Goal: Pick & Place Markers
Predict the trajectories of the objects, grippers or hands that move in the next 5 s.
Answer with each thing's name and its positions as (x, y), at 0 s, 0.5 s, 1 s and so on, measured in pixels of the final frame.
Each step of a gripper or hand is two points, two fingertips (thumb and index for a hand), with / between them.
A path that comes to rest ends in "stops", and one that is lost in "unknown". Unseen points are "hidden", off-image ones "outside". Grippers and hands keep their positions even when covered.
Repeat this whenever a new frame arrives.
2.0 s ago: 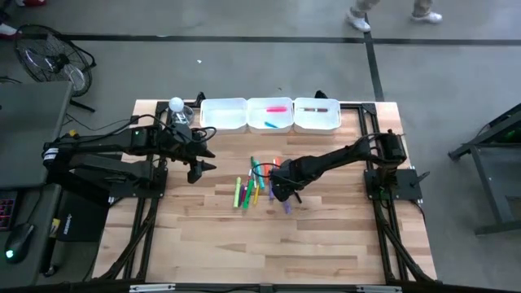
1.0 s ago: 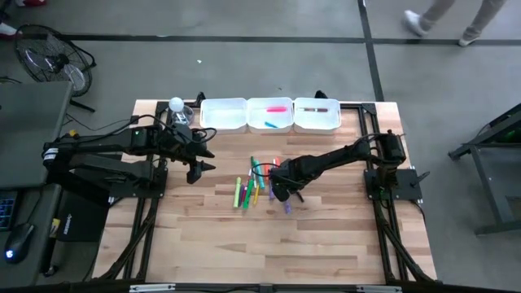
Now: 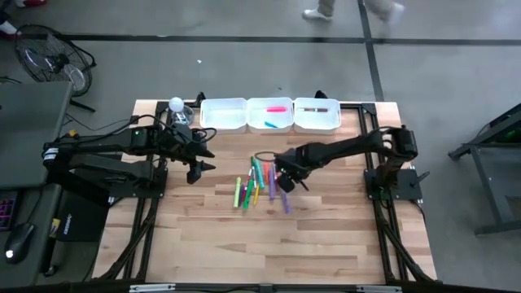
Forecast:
black and white pen: (300, 181) (309, 155) (318, 129) (319, 117) (318, 117) (318, 117) (318, 118) (317, 119) (317, 119) hidden (317, 119)
robot's left gripper: (214, 157)/(215, 167) (214, 155)/(215, 165) (213, 151)/(216, 161) (212, 147)/(217, 156) (212, 147)/(217, 154) (212, 147)/(217, 154) (212, 146)/(217, 153) (211, 146)/(217, 153) (212, 147)/(217, 155) (213, 151)/(216, 160) (214, 153)/(216, 163)
robot's right gripper: (295, 176)/(296, 175) (304, 151)/(304, 150) (311, 126)/(312, 125) (311, 112)/(312, 111) (312, 117)/(312, 116) (313, 116)/(313, 114) (312, 117)/(313, 112) (305, 112)/(308, 106) (298, 130)/(302, 124) (288, 158)/(293, 152) (284, 179)/(290, 172)

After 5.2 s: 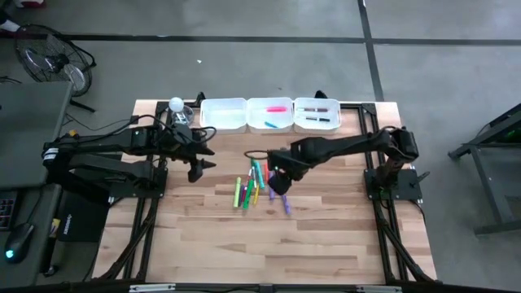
lavender highlighter: (284, 199) (284, 199) (285, 200) hidden hidden hidden hidden (258, 136) (257, 136) (257, 137) (255, 129)
robot's left gripper: (214, 154)/(215, 165) (211, 156)/(212, 167) (209, 158)/(210, 168) (209, 158)/(210, 168) (209, 157)/(210, 168) (211, 157)/(213, 167) (225, 150)/(226, 160) (249, 138)/(249, 148) (263, 132)/(263, 142) (262, 135)/(263, 138) (260, 126)/(261, 128)
robot's right gripper: (283, 184)/(290, 178) (283, 202)/(292, 197) (284, 212)/(292, 207) (284, 213)/(291, 209) (287, 211)/(290, 209) (298, 197)/(301, 195) (290, 167)/(293, 165) (264, 149)/(266, 146) (262, 151)/(263, 148) (262, 147)/(263, 144) (272, 142)/(275, 130)

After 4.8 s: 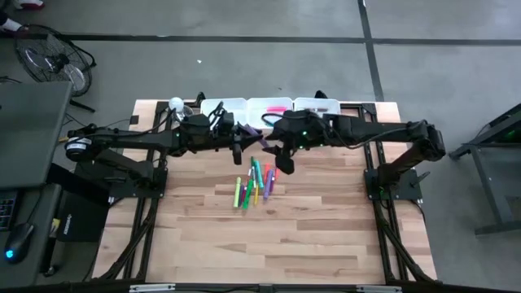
lavender highlighter: (257, 137) (244, 115) (224, 97) (216, 96) (222, 105) (225, 110) (228, 111) stops
robot's left gripper: (262, 132)/(262, 135) (250, 108)/(252, 110) (230, 96)/(232, 98) (226, 103)/(227, 105) (221, 111)/(221, 113) (227, 116)/(227, 119) (228, 119)/(227, 122) (222, 117)/(222, 124) (212, 124)/(215, 131) (221, 148)/(228, 154) (226, 172)/(234, 177)
robot's right gripper: (263, 149)/(265, 140) (301, 119)/(307, 108) (314, 103)/(322, 93) (320, 93)/(329, 85) (323, 89)/(333, 81) (324, 90)/(333, 82) (324, 88)/(334, 81) (322, 90)/(331, 82) (318, 97)/(325, 89) (316, 99)/(323, 92) (312, 106)/(318, 98)

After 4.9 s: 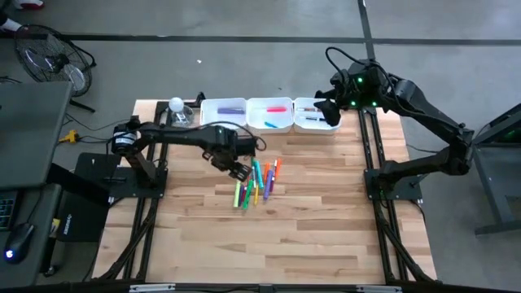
light green highlighter: (237, 192) (235, 193) (233, 193) (231, 194) (228, 194) (229, 195) (232, 189) (234, 159) (228, 123) (223, 115) (222, 115)
robot's left gripper: (226, 169)/(233, 174) (228, 185)/(236, 188) (230, 190)/(238, 193) (225, 189)/(232, 194) (224, 194)/(230, 199) (225, 197)/(228, 199) (232, 190)/(234, 192) (231, 158)/(233, 161) (226, 123)/(228, 125) (221, 112)/(222, 115) (221, 114)/(221, 116)
robot's right gripper: (313, 105)/(319, 97) (310, 111)/(316, 102) (310, 113)/(316, 104) (313, 116)/(319, 107) (314, 117)/(319, 108) (314, 117)/(319, 108) (315, 115)/(321, 105) (316, 113)/(322, 102) (317, 113)/(323, 103) (318, 107)/(326, 99) (322, 100)/(331, 92)

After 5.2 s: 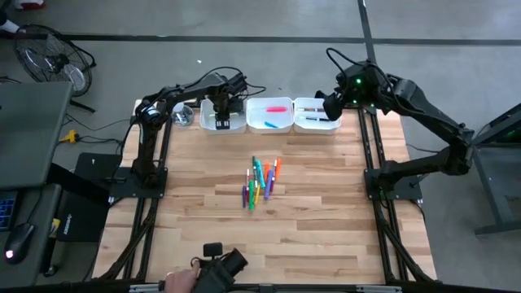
robot's left gripper: (223, 113)/(223, 116) (220, 114)/(221, 120) (220, 113)/(223, 118) (220, 124)/(224, 130) (213, 150)/(218, 155) (211, 150)/(214, 156) (219, 152)/(221, 159) stops
robot's right gripper: (323, 98)/(332, 91) (324, 97)/(333, 89) (320, 103)/(328, 94) (313, 116)/(319, 107) (299, 140)/(306, 131) (284, 160)/(294, 154) (277, 166)/(287, 162) (276, 173)/(286, 170) (276, 172)/(286, 169) (278, 176)/(288, 174) (279, 177)/(286, 175)

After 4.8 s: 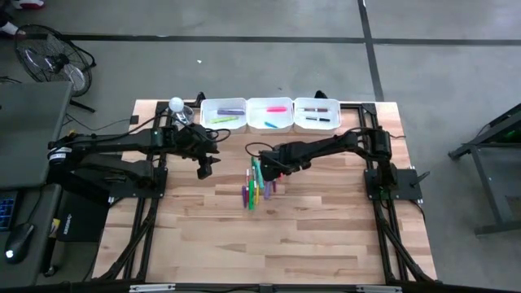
orange highlighter: (280, 169) (280, 168) hidden hidden (279, 162) (293, 141) (308, 114) (298, 111) (288, 110) (282, 113) (275, 117)
hand on the right: outside outside outside outside outside outside outside outside (332, 291)/(331, 283) (318, 287)/(317, 276) (304, 284)/(303, 269)
robot's left gripper: (219, 152)/(220, 159) (218, 153)/(219, 160) (218, 153)/(219, 160) (219, 152)/(220, 159) (223, 150)/(224, 157) (230, 141)/(233, 148) (231, 137)/(234, 142) stops
robot's right gripper: (279, 177)/(287, 174) (283, 179)/(288, 176) (286, 178)/(287, 177) (285, 178)/(286, 177) (288, 171)/(289, 170) (301, 147)/(302, 146) (315, 119)/(316, 118) (319, 108)/(319, 107) (285, 114)/(285, 113) (271, 116)/(271, 115) (273, 119)/(273, 118)

